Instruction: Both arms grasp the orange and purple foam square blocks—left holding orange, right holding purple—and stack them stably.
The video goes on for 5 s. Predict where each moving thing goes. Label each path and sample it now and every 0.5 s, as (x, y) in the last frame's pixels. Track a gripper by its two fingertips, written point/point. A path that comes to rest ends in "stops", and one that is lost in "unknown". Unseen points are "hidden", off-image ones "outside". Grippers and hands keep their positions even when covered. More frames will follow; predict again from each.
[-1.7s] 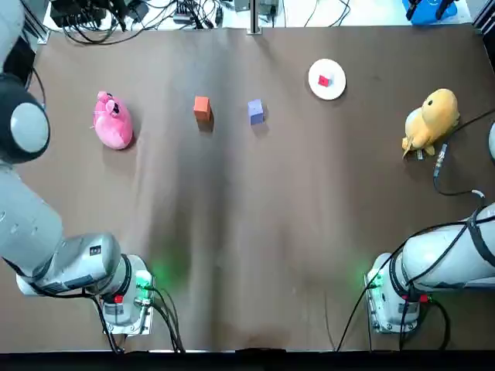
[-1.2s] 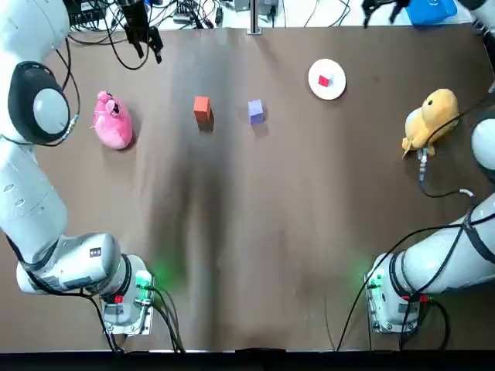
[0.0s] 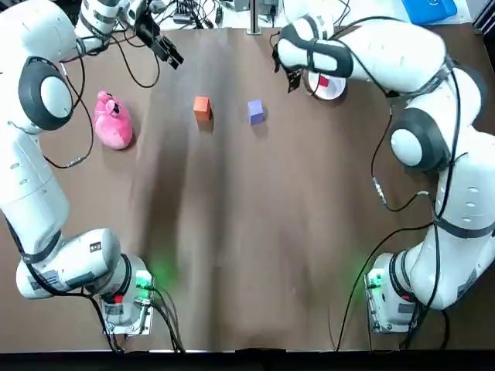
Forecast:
purple foam block: (256, 112) (256, 112) (256, 112) (256, 112) (256, 112) (257, 114) (251, 107) (249, 97) (252, 93) stops
left gripper: (175, 68)/(182, 61) (183, 75)/(190, 64) (190, 83)/(199, 67) (197, 96)/(204, 78) (198, 108)/(204, 88) (198, 113)/(203, 92) (199, 117)/(204, 95) (199, 120)/(202, 98) (200, 122)/(201, 101) (201, 122)/(202, 103) (203, 121)/(204, 106)
right gripper: (275, 72)/(289, 92) (268, 81)/(278, 102) (261, 91)/(267, 111) (258, 98)/(262, 118) (258, 102)/(262, 121) (258, 107)/(260, 121) (253, 100)/(254, 113) (253, 89)/(253, 103) (255, 85)/(256, 99) stops

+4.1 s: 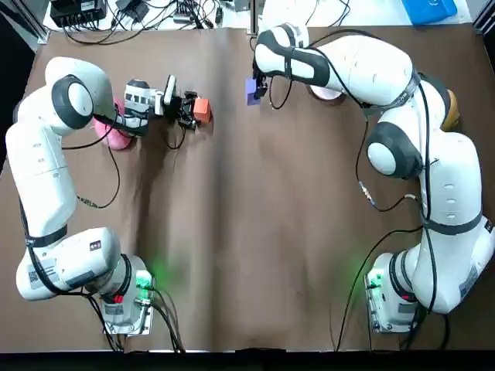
orange foam block: (202, 111) (202, 111) (204, 111) (218, 106) (237, 107) (242, 111) (245, 117) stops
purple foam block: (253, 92) (254, 91) (255, 90) (255, 90) (255, 91) (254, 91) (252, 92) (252, 92) (251, 95) (249, 100) (247, 104)
left gripper: (200, 123)/(201, 101) (202, 122)/(203, 104) (205, 120)/(206, 105) (219, 115)/(220, 99) (238, 116)/(239, 100) (244, 119)/(244, 104) (247, 126)/(247, 110) stops
right gripper: (256, 84)/(257, 98) (257, 83)/(258, 97) (258, 83)/(259, 97) (258, 83)/(259, 97) (258, 83)/(259, 97) (257, 84)/(258, 98) (256, 84)/(256, 98) (255, 84)/(256, 98) (254, 87)/(255, 101) (252, 93)/(252, 106) (250, 97)/(251, 111)

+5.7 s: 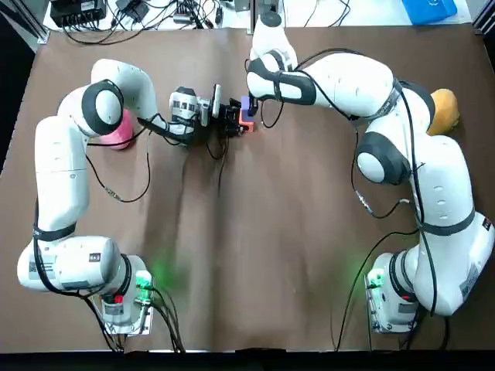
left gripper: (247, 128)/(248, 113) (247, 128)/(248, 113) (247, 128)/(248, 113) (247, 128)/(248, 113) (247, 128)/(248, 113) (247, 129)/(248, 112) (245, 131)/(246, 109) (242, 131)/(241, 106) (233, 116)/(234, 91) (221, 92)/(223, 70) (213, 72)/(214, 54)
right gripper: (250, 102)/(251, 116) (250, 102)/(250, 116) (249, 103)/(249, 117) (249, 103)/(249, 117) (249, 103)/(251, 120) (250, 101)/(252, 120) (250, 99)/(252, 120) (250, 98)/(253, 120) (251, 95)/(255, 119) (258, 89)/(263, 111) (272, 76)/(281, 96)

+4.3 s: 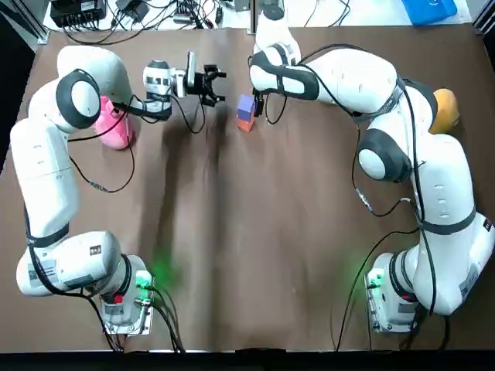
left gripper: (224, 99)/(226, 75) (216, 79)/(217, 60) (206, 63)/(209, 49) (195, 54)/(201, 46) (181, 47)/(188, 45) (156, 41)/(165, 45) (125, 29)/(143, 37) (114, 28)/(138, 33) (106, 28)/(136, 30) (94, 25)/(126, 24) (84, 22)/(116, 19)
right gripper: (253, 93)/(257, 116) (267, 80)/(275, 101) (297, 60)/(310, 76) (349, 28)/(369, 37) (387, 4)/(413, 8) outside (426, 5)/(456, 5) (426, 8)/(457, 9) (426, 10)/(458, 14) (428, 12)/(460, 16) (430, 12)/(462, 17)

